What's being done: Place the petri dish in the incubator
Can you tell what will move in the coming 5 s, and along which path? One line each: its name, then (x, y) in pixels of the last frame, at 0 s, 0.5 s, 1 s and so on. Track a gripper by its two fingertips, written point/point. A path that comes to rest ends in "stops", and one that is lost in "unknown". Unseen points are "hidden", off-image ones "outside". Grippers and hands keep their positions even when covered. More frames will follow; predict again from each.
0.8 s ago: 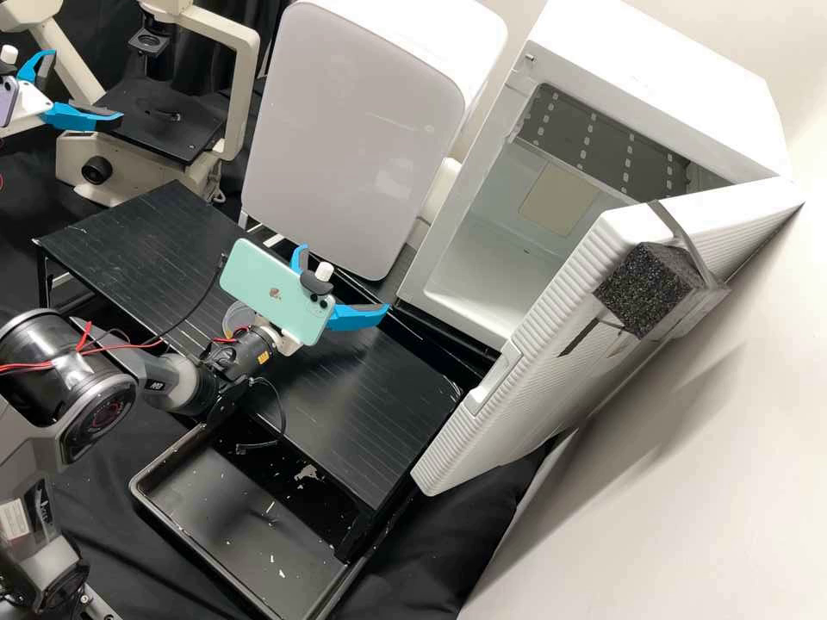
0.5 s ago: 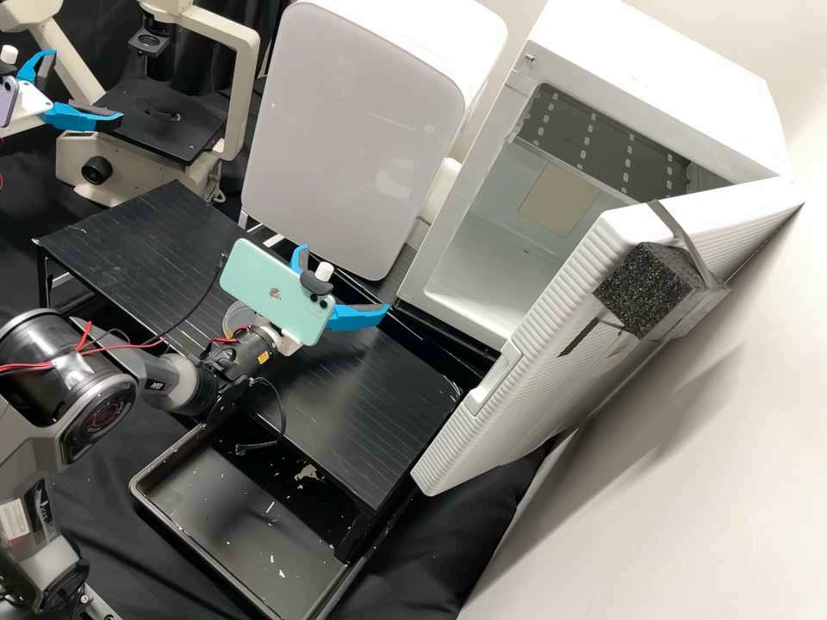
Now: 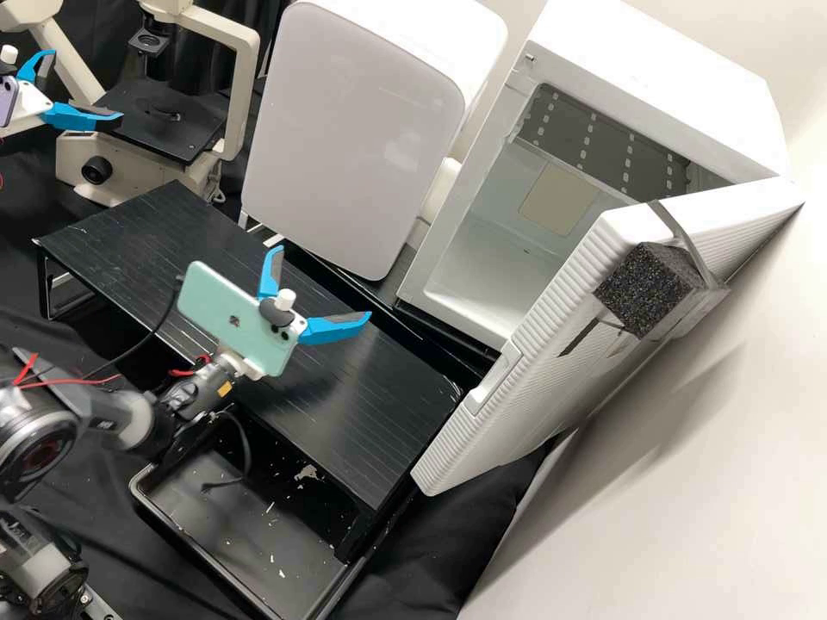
clear petri dish: hidden hidden (257, 325) (257, 325) (257, 325) (257, 324) (257, 323) (281, 334) (375, 347) (459, 336) (491, 306)
right gripper: (282, 245)/(371, 313) (248, 268)/(341, 331) (219, 286)/(315, 345) (210, 285)/(308, 340) (214, 284)/(312, 337) (219, 285)/(311, 333) (227, 285)/(308, 329) (256, 295)/(331, 345) (359, 303)/(421, 369) (448, 288)/(501, 363) (479, 268)/(531, 336)

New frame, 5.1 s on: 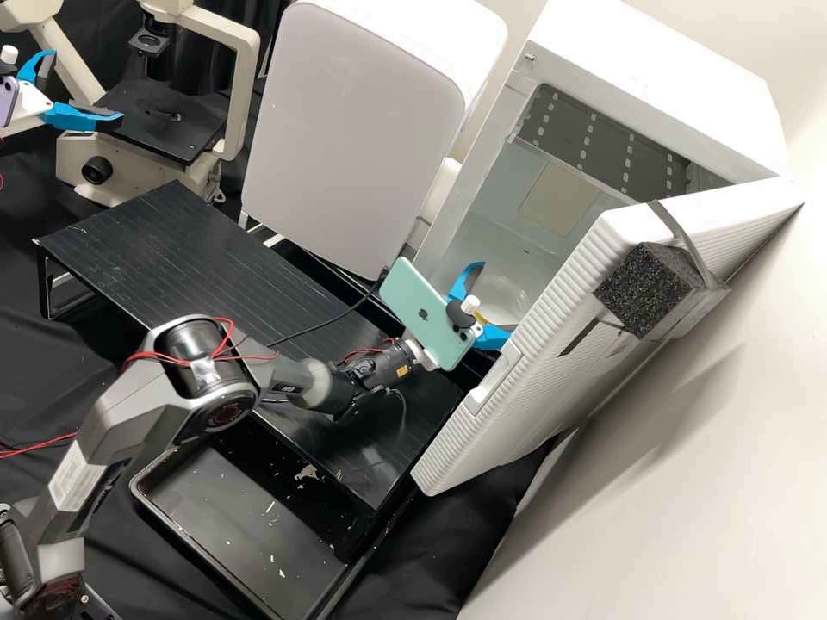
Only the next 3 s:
clear petri dish: (495, 300) (512, 300) (503, 296) stops
right gripper: (483, 263)/(535, 329) (501, 265)/(552, 328) (494, 258)/(543, 322) (489, 254)/(546, 324) (482, 258)/(545, 334) (460, 286)/(524, 369) (420, 291)/(488, 386)

